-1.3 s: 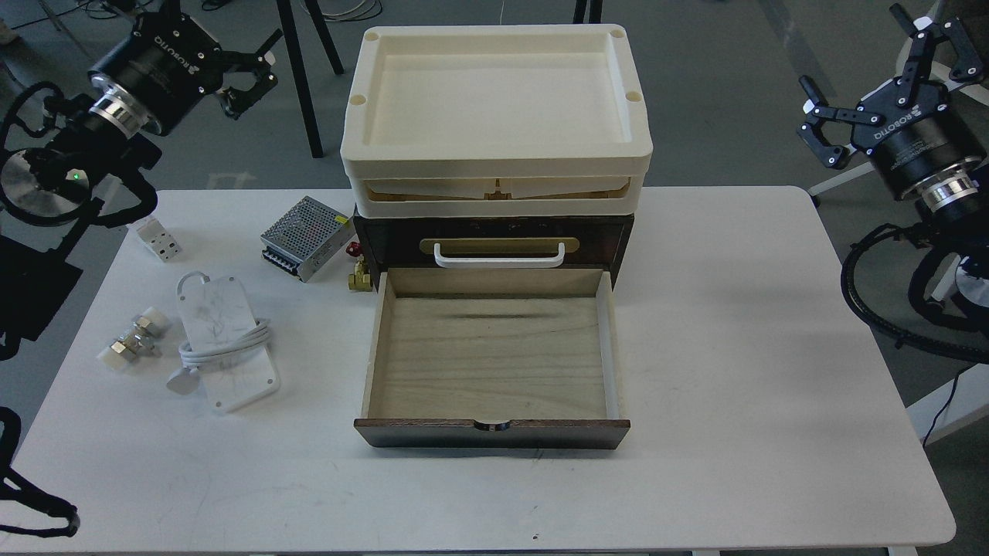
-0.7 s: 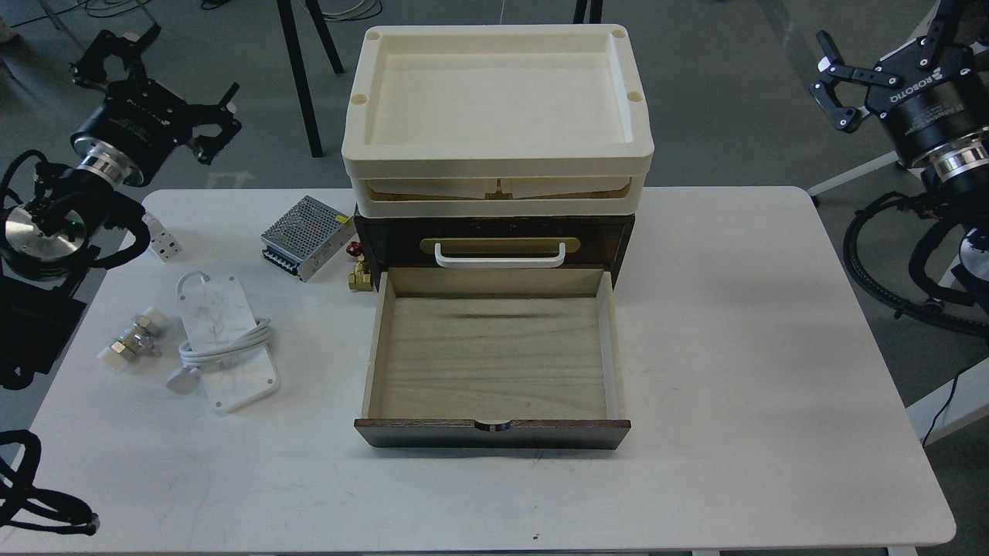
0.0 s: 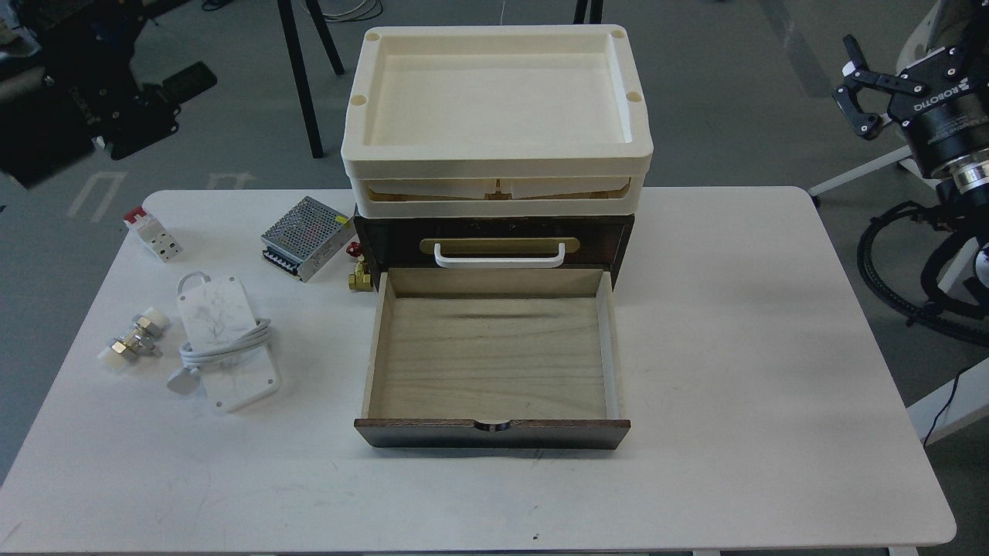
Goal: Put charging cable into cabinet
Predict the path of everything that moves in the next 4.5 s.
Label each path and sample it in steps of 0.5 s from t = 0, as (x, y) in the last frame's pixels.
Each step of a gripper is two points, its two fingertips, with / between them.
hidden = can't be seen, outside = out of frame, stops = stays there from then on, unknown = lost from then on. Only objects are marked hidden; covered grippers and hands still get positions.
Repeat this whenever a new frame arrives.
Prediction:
white power strip with wrapped charging cable: (226, 344) (226, 344) (226, 344) (228, 342) (239, 314) (344, 293) (458, 305) (476, 319) (487, 349) (490, 360)
robot's left gripper: (197, 6)/(213, 82) (243, 343)/(196, 303) (239, 367)/(202, 337) (245, 342)/(224, 324) (246, 302)/(246, 302) (277, 253)/(277, 253) (452, 262)/(452, 262) (457, 284)/(457, 284) (457, 281)/(432, 293) (181, 47)/(245, 114)
robot's right gripper: outside/(856, 37) outside/(868, 51) (964, 18)/(865, 74) (960, 28)/(862, 82) (963, 34)/(866, 87) (980, 45)/(883, 97) (986, 62)/(890, 111) (985, 68)/(890, 117) (987, 66)/(893, 115) outside/(888, 73)

